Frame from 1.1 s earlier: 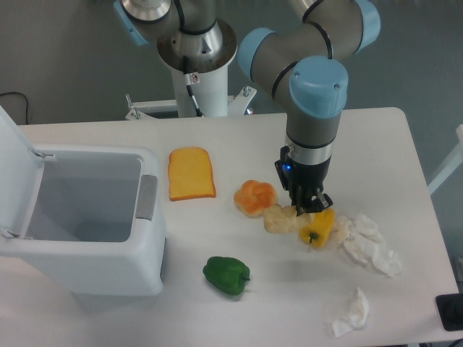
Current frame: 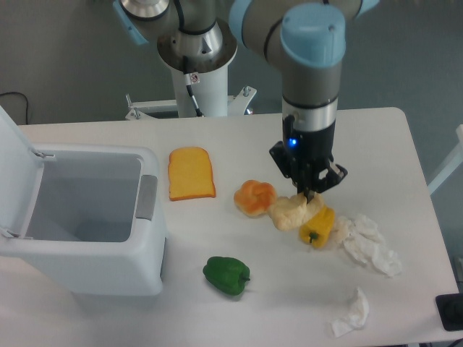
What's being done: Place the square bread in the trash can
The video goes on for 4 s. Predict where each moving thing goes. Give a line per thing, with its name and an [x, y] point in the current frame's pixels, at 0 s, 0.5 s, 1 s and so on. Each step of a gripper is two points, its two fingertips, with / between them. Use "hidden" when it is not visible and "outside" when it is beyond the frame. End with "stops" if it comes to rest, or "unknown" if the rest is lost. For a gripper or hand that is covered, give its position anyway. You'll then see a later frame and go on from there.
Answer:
pale square bread: [295, 212] [234, 196] [150, 185] [92, 175] [51, 167] [56, 173] [118, 239] stops
gripper: [309, 200]/[308, 199] [251, 180]/[249, 179] [164, 171]/[162, 170] [98, 162]/[96, 161] [92, 169]/[63, 152] [95, 172]/[60, 151] [97, 172]/[58, 149] [130, 170]/[83, 148] unknown

